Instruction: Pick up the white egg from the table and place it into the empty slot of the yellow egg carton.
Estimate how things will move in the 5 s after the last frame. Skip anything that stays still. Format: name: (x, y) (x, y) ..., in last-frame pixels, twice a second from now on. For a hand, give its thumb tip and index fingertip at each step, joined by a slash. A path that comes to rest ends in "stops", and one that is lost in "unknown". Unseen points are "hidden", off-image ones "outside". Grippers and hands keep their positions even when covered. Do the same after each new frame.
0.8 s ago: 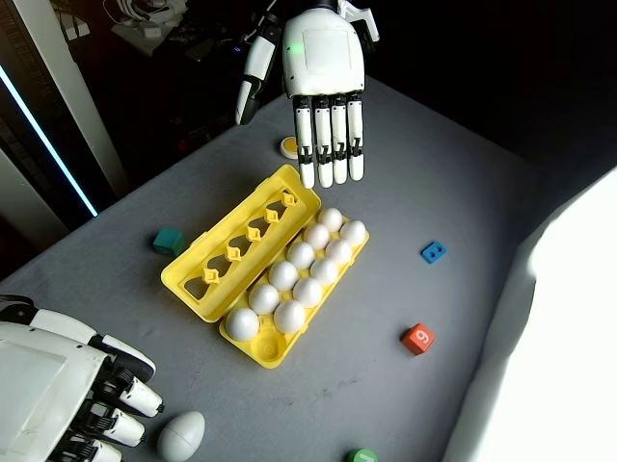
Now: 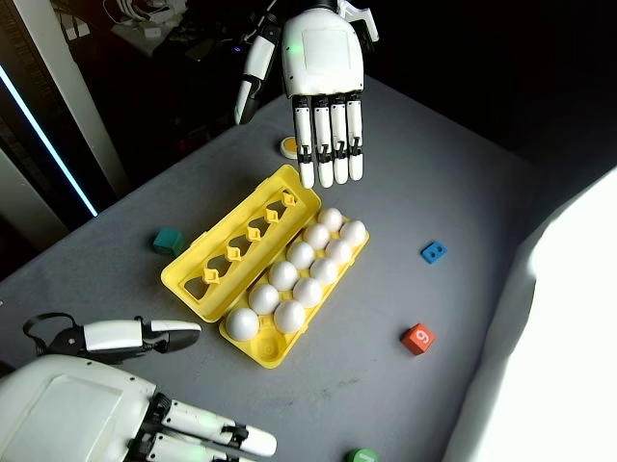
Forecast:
white egg: hidden hidden (183, 437) (188, 445) (187, 448) hidden hidden (260, 366) (277, 345) hidden hidden
left robot hand: (200, 332)/(274, 446) (186, 375)/(247, 453) (171, 418)/(219, 460) (174, 426)/(222, 460) (173, 430)/(212, 460) (172, 432)/(210, 460) (205, 393)/(244, 422) (243, 352)/(284, 381) (259, 331)/(300, 362) (260, 317)/(303, 341) (258, 323)/(302, 345)

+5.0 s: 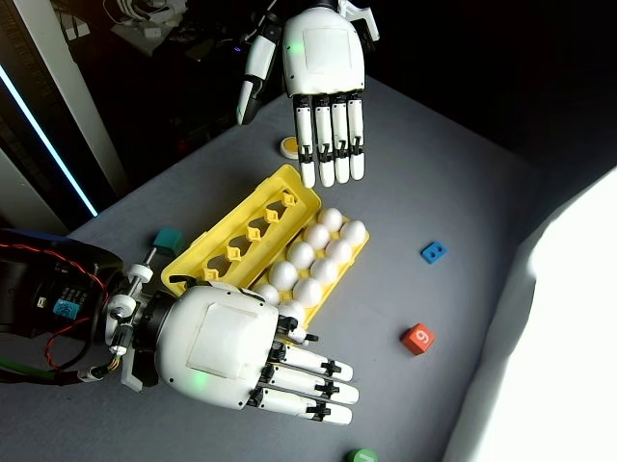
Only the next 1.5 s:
left robot hand: (258, 323)/(302, 345) (279, 286)/(325, 339) (270, 297)/(325, 363) (263, 306)/(325, 382)

